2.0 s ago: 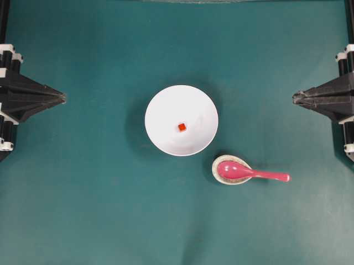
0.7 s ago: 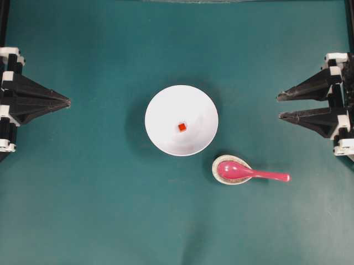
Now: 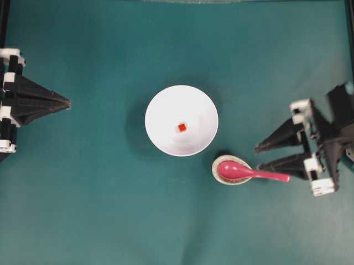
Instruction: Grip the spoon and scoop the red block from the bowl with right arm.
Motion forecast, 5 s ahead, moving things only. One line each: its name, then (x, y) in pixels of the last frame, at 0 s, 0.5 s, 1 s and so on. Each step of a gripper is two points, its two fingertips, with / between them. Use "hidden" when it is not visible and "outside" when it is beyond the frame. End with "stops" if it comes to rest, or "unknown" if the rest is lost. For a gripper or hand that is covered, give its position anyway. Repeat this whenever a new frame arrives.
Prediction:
pink spoon: (250, 172) (250, 172) (250, 172) (250, 172) (250, 172) (250, 172) (250, 172) (249, 172) (249, 172) (247, 168) (239, 146)
robot's right gripper: (262, 175)/(256, 143) (257, 195)/(255, 166) (260, 184)/(260, 155) (261, 184)/(262, 156) (262, 185)/(263, 157) (262, 185)/(262, 158) (261, 184)/(261, 157) (261, 182)/(262, 159) (261, 181)/(262, 160) (261, 181)/(261, 161) (255, 160)/(256, 139)

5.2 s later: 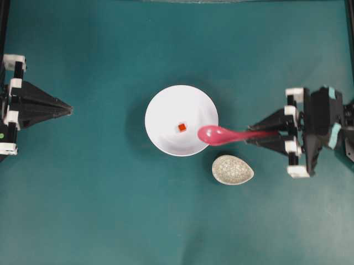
pink spoon: (235, 135) (220, 117) (206, 98) (208, 105) (210, 113) (208, 117) (205, 119) (204, 123) (196, 123) (184, 119) (177, 116)
small red block: (182, 128) (182, 128) (182, 128) (182, 128) (182, 128) (182, 128) (182, 128) (182, 128) (177, 125) (166, 119) (159, 117)
robot's right gripper: (249, 145)/(250, 123) (237, 112)/(238, 91) (225, 103)/(224, 82) (215, 103)/(219, 86) (219, 116)/(223, 98) (213, 122)/(217, 104) (209, 120)/(213, 101) (212, 126)/(215, 107) (202, 127)/(204, 108) (187, 122)/(190, 102) (178, 119)/(181, 99)

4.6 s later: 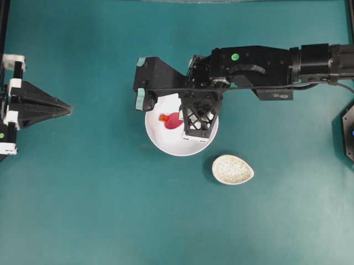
pink spoon: (181, 118) (176, 115) (171, 113) (176, 116) (184, 117) (196, 117) (205, 118) (194, 119) (180, 118) (174, 116) (173, 115)
small red block: (164, 118) (158, 117) (153, 115) (155, 119) hidden hidden (176, 124) (172, 123) (159, 118) (151, 117) (150, 117)
robot's right gripper: (186, 122)/(189, 102) (176, 118)/(179, 99) (175, 117)/(178, 97) (179, 121)/(182, 100) (186, 124)/(188, 104) (204, 124)/(207, 104) (212, 124)/(216, 105) (199, 125)/(203, 106) (182, 123)/(187, 104) (176, 121)/(180, 102) (175, 120)/(179, 100)

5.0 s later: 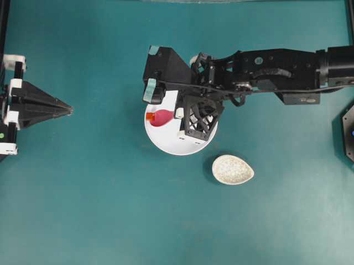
pink spoon: (173, 115) (174, 113) (177, 114) (182, 114) (189, 115) (201, 116) (203, 119) (196, 120) (185, 117) (180, 115) (180, 115)
small red block: (150, 116) (150, 115) (152, 116) (154, 115) (203, 126) (183, 123) (175, 122) (172, 121) (161, 117) (156, 115) (154, 114)
robot's right gripper: (175, 120)/(179, 100) (178, 119)/(182, 100) (179, 120)/(183, 100) (183, 120)/(187, 101) (190, 122)/(195, 103) (205, 121)/(209, 101) (207, 124)/(212, 105) (198, 124)/(203, 106) (186, 122)/(191, 104) (181, 121)/(186, 102) (180, 120)/(185, 101)

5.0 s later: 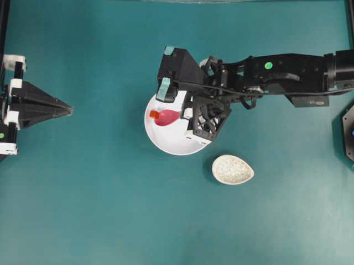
pink spoon: (180, 115) (177, 112) (175, 110) (179, 110) (181, 110) (182, 109) (190, 107) (199, 106) (203, 107) (201, 105) (201, 103)
small red block: (154, 114) (152, 113) (151, 112) (153, 111) (154, 110) (154, 110) (163, 106) (173, 105) (177, 107) (175, 105) (175, 103)
robot's right gripper: (180, 120)/(185, 101) (176, 118)/(181, 98) (176, 116)/(181, 97) (179, 116)/(184, 97) (185, 115)/(190, 96) (187, 117)/(191, 98) (194, 114)/(197, 94) (214, 112)/(216, 91) (219, 119)/(219, 96) (214, 115)/(214, 91) (216, 113)/(217, 89)

